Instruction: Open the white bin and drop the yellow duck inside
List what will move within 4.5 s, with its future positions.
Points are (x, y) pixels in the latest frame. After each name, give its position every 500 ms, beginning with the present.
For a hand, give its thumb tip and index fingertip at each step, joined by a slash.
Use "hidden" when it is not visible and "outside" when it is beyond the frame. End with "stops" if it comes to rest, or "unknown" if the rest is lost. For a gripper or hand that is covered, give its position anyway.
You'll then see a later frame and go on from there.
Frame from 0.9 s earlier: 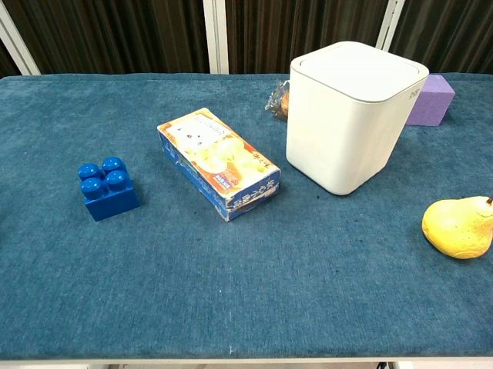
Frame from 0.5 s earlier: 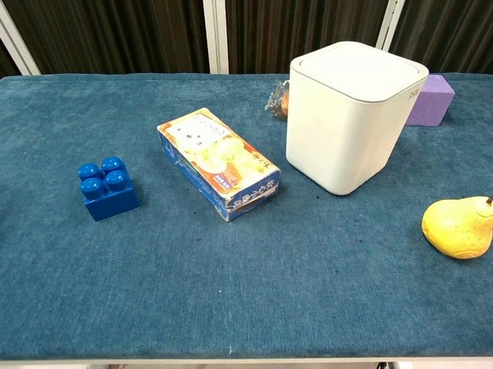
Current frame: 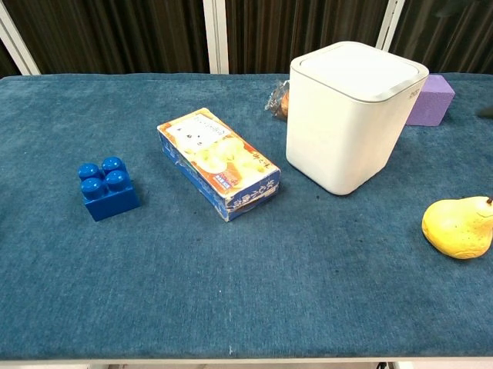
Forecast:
white bin with hinged lid: (351, 115) (351, 115) (351, 114) (349, 105) stops
yellow pear: (459, 227) (459, 227) (459, 227) (459, 227) (459, 227) (463, 225) (469, 77) (404, 56) (355, 68) hidden
right robot hand: (477, 114)/(437, 15) (428, 136)/(390, 63) (429, 125)/(393, 46) outside (491, 246)/(440, 171) (485, 252)/(441, 195) (489, 116)/(448, 53) (436, 84)/(405, 20) (396, 86)/(372, 23) outside

